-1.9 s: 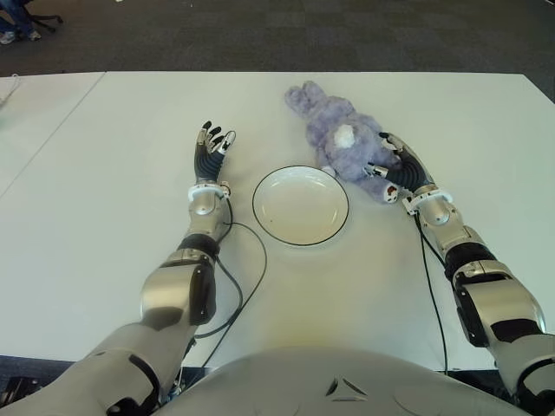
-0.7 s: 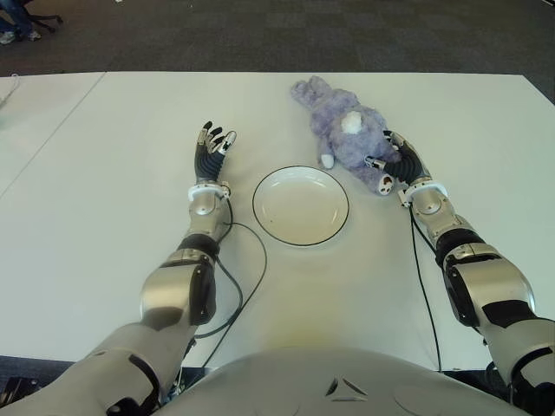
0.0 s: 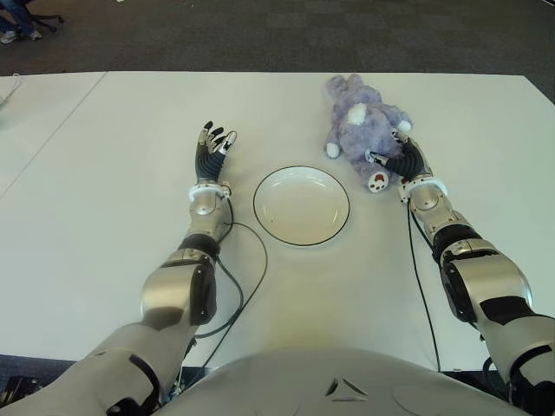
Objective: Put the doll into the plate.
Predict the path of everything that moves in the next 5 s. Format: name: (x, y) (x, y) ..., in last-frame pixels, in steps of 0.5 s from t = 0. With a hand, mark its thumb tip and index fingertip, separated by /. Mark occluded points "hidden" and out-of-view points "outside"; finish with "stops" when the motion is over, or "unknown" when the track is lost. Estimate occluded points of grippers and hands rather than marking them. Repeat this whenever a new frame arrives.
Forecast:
purple plush bunny doll: (366, 129) (371, 128) (373, 128) (378, 126) (385, 119) (384, 109) (387, 107) (389, 102) (380, 101) (370, 99) (356, 108)
right robot hand: (369, 154)/(391, 132) (374, 155)/(397, 131) (379, 157)/(400, 131) (385, 154)/(406, 130) (395, 138)/(415, 110) (395, 122)/(414, 90) (399, 122)/(418, 88) (402, 119)/(420, 81) (396, 118)/(415, 77) (390, 118)/(410, 74) (380, 129)/(397, 83)

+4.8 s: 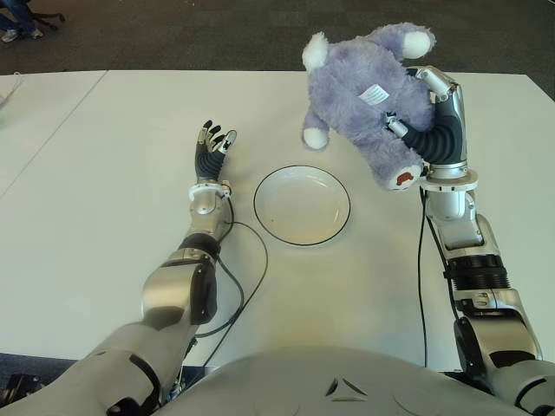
purple plush bunny doll: (365, 98) (343, 124) (320, 149) (297, 175) (295, 177) stops
white plate with dark rim: (301, 205) (301, 205) (301, 205) (301, 205) (297, 203) (293, 201) (292, 202) (292, 201) (288, 199) stops
right robot hand: (388, 119)/(408, 71) (368, 145)/(380, 100) (348, 171)/(352, 129) (328, 197)/(324, 159) (322, 207)/(320, 172) (318, 217)/(315, 183) (319, 221)/(313, 187) (318, 222)/(313, 188) (315, 228)/(315, 185) (318, 226)/(314, 176) (323, 217)/(315, 162)

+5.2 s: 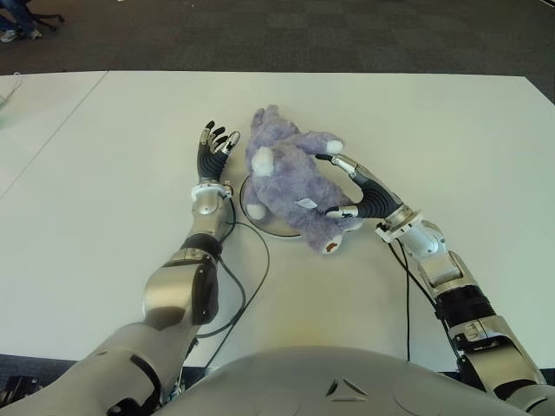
right robot hand: (325, 213)/(316, 156) (340, 198)/(342, 152) (346, 188)/(346, 150) (352, 172)/(352, 139) (347, 166)/(356, 132) (339, 161)/(359, 126) (337, 160)/(364, 124) (343, 155)/(374, 124) (351, 148)/(379, 124) stops

